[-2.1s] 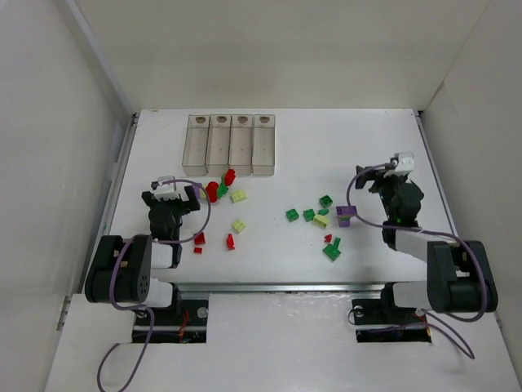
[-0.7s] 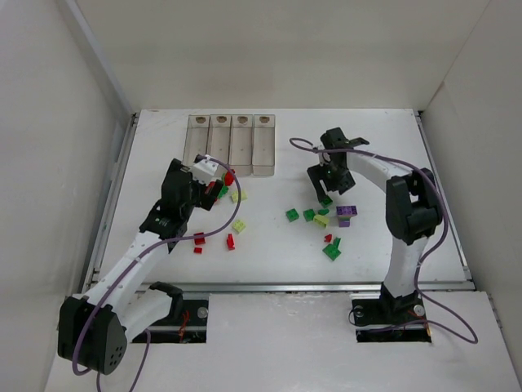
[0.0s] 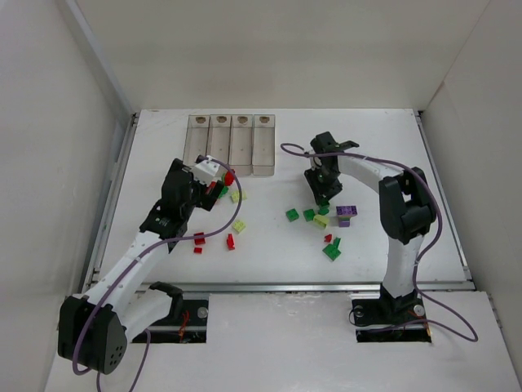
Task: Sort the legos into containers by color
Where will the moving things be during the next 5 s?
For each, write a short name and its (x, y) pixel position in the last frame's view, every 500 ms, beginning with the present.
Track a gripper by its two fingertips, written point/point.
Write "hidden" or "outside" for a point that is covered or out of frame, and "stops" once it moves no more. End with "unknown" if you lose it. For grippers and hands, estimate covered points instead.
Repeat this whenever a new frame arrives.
green square brick: (324, 202) (312, 194) (281, 169) (262, 153) (260, 151) (259, 149) (259, 149) (259, 149) (259, 149) hidden hidden
green square brick: (292, 215) (292, 215) (292, 215) (292, 215) hidden hidden hidden hidden hidden (268, 165) (268, 165)
robot's left gripper: (181, 173)/(210, 188) (183, 173)/(211, 188) (183, 177)/(211, 192) (197, 175)/(221, 193) (285, 174)/(294, 200) (290, 199)/(295, 219) (291, 204)/(297, 224) (290, 209)/(293, 216) (257, 134)/(263, 139) (256, 139)/(275, 155) (226, 103)/(256, 114)
robot's right gripper: (317, 204)/(327, 200) (307, 192)/(315, 190) (256, 129)/(264, 128) (252, 137)/(274, 134) (301, 133)/(325, 135) (316, 144)/(341, 148) (317, 144)/(342, 147) (319, 144)/(344, 146) (327, 146)/(352, 150) (325, 156)/(350, 158) (302, 189)/(327, 181)

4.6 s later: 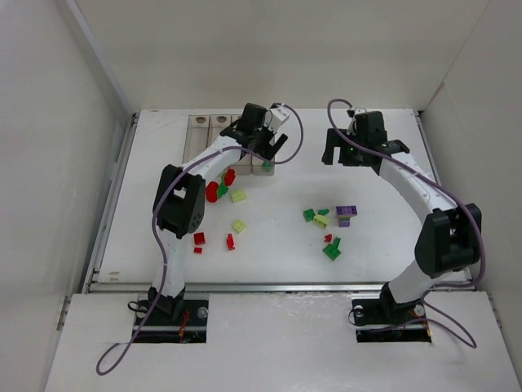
green square brick: (309, 215) (309, 215) (310, 215) hidden hidden (256, 157) stops
small green piece: (323, 212) (323, 212) (323, 212) (323, 212) (323, 212) (323, 212) (323, 212) (323, 212) (323, 211) hidden (270, 156)
robot's left gripper: (253, 135)/(273, 152) (207, 103)/(240, 109) (188, 151)/(221, 154) (185, 146)/(218, 149) (176, 157)/(210, 159) (173, 156)/(207, 157) (177, 159)/(211, 162) (184, 161)/(218, 166) (185, 161)/(218, 166) (180, 178)/(211, 184) (183, 191)/(207, 210)
robot's right gripper: (323, 160)/(348, 160) (297, 200)/(320, 190) (304, 215)/(317, 209) (298, 209)/(306, 205) (262, 131)/(270, 131) (257, 139)/(278, 137) (303, 175)/(328, 174) (314, 209)/(336, 207) (319, 213)/(329, 212) (281, 159)/(290, 158) (253, 152)/(269, 150)

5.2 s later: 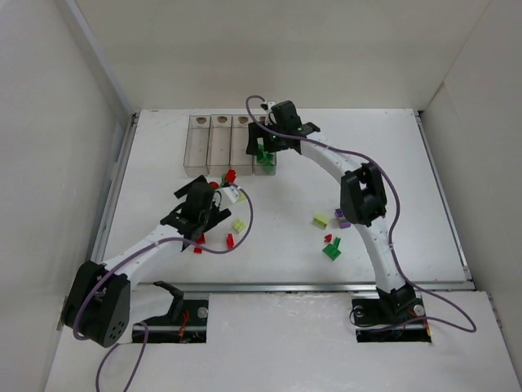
red oval brick: (229, 177) (236, 175) (236, 174) (234, 174) hidden hidden (262, 142) (273, 148) (273, 159) (272, 164) (275, 167)
green leaf-shaped brick: (223, 185) hidden (228, 180) hidden hidden hidden (256, 157) (267, 163) (267, 172) (266, 176) (265, 179)
small green brick: hidden hidden hidden hidden hidden hidden (249, 162) (257, 167) (256, 176) (255, 179) (256, 180)
red rounded brick: (212, 192) hidden hidden hidden hidden hidden (240, 166) (254, 167) (253, 177) (250, 180) (239, 186)
robot's left gripper: (187, 189)/(205, 213) (196, 173)/(207, 197) (209, 189)/(210, 191) (208, 186)/(218, 211) (214, 186)/(222, 202) (213, 187)/(223, 202) (244, 155)/(251, 174) (252, 164)/(256, 182) (252, 172)/(254, 191) (250, 175)/(252, 194) (239, 183)/(243, 199)
robot's right gripper: (248, 152)/(268, 149) (244, 133)/(263, 127) (251, 134)/(270, 129) (257, 147)/(276, 143) (259, 148)/(277, 143) (261, 151)/(280, 145) (286, 152)/(300, 126) (280, 170)/(286, 143) (276, 170)/(280, 144) (272, 169)/(274, 156) (275, 174)/(277, 162)

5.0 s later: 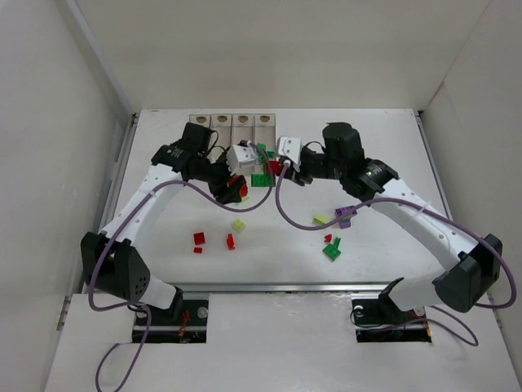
red oval brick: (275, 167) (276, 162) (280, 162) (280, 161) (274, 156) (271, 153) (270, 152) (269, 150) (247, 133) (242, 135) (241, 147)
green leaf-shaped brick: (265, 179) (269, 173) (272, 172) (272, 172) (267, 168) (265, 165) (264, 163) (263, 160) (228, 152) (211, 153) (213, 155)
small green brick: (256, 180) (259, 172) (261, 171) (264, 170) (257, 165) hidden hidden hidden hidden hidden hidden
red rounded brick: (239, 186) (226, 198) (228, 203) (236, 208) stops
purple and lime rounded piece: hidden (207, 207) (206, 209) hidden (223, 204) stops
robot's left gripper: (237, 182)/(242, 199) (219, 201)/(227, 216) (215, 203)/(223, 218) (220, 181)/(233, 207) (224, 134)/(248, 157) (249, 150)/(263, 163) (258, 162)/(268, 173) (262, 166)/(264, 169) (224, 166)/(229, 168) (207, 168)/(212, 169) (208, 168)/(214, 170)
robot's right gripper: (276, 173)/(278, 160) (278, 167)/(281, 156) (280, 167)/(285, 157) (281, 167)/(285, 157) (279, 160)/(285, 150) (274, 160)/(280, 150) (272, 161)/(278, 150) (271, 159)/(277, 149) (247, 137)/(254, 131) (240, 137)/(248, 135) (229, 139)/(250, 135)

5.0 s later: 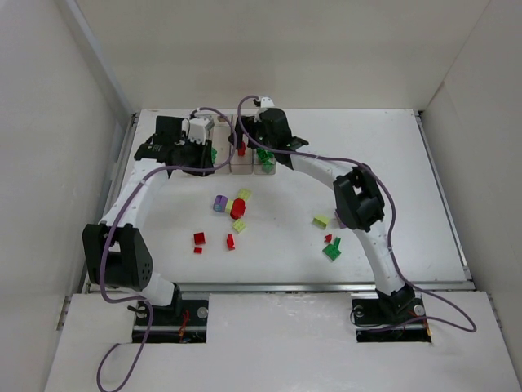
green leaf-shaped brick: (213, 155) (231, 153) (241, 147) (244, 147) (241, 148) (245, 153) (246, 153) (248, 155) (265, 146) stops
small green brick: hidden hidden hidden hidden (234, 149) (240, 151) hidden hidden (223, 149) (228, 146) hidden
robot's left gripper: (208, 168)/(214, 170) (225, 164)/(229, 168) (238, 151)/(242, 155) (240, 151)/(244, 156) (238, 149)/(248, 161) (227, 143)/(238, 152) (236, 149)/(246, 157) (238, 152)/(241, 153) (218, 147)/(221, 148) (225, 146)/(227, 147) (260, 134)/(263, 135)
robot's right gripper: (229, 139)/(250, 135) (262, 121)/(279, 120) (242, 138)/(255, 144) (242, 139)/(247, 142) (241, 140)/(246, 142) (246, 144)/(252, 145) (247, 145)/(252, 146) (249, 148)/(254, 149) (266, 140)/(272, 140) (260, 130)/(278, 126) (288, 120)/(308, 118)

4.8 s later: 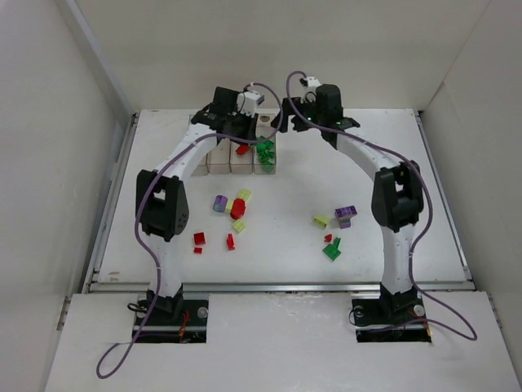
red rounded brick: (237, 209) (237, 209) (237, 209) (237, 209) (238, 204) (239, 191) (241, 177) (242, 167) (244, 163) (246, 158) (245, 137)
robot's left gripper: (252, 140)/(255, 141) (256, 134)/(269, 139) (247, 122)/(271, 134) (214, 171)/(231, 194) (227, 188)/(223, 216) (229, 201)/(227, 215) (227, 197)/(227, 205) (232, 168)/(236, 176) (236, 165)/(240, 172) (233, 162)/(238, 169) (210, 171)/(216, 176)
robot's right gripper: (272, 124)/(291, 120) (296, 126)/(316, 124) (320, 131)/(346, 131) (310, 156)/(338, 150) (294, 166)/(320, 156) (293, 167)/(319, 157) (292, 167)/(318, 157) (260, 149)/(277, 141) (245, 164)/(255, 162) (243, 156)/(245, 157) (245, 122)/(249, 124)

